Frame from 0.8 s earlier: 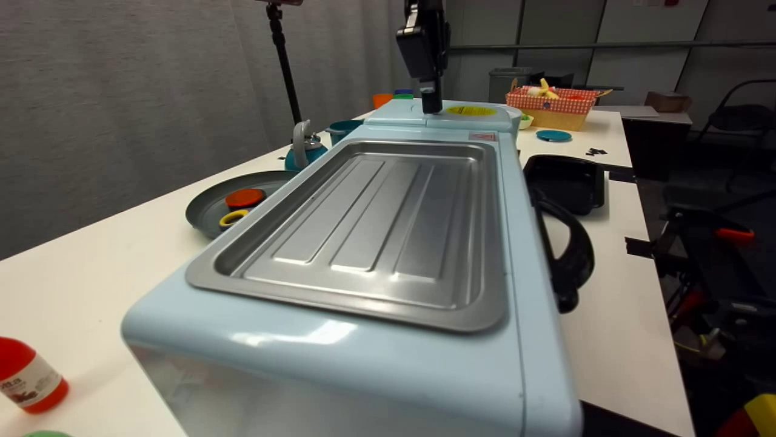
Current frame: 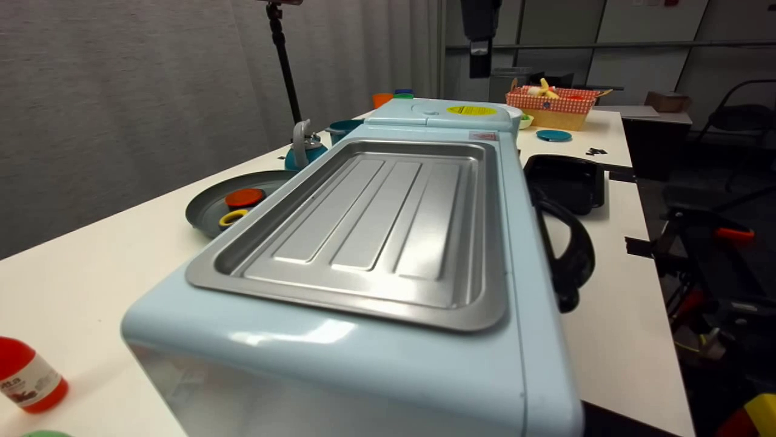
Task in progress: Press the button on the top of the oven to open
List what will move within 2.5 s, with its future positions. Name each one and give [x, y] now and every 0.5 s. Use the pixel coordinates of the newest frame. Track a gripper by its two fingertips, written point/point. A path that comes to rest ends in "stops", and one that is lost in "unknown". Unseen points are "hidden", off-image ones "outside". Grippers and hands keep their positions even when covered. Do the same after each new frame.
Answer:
gripper: [479, 77]/[479, 77] [479, 4]/[478, 5] outside outside outside/[502, 7] outside/[503, 7]

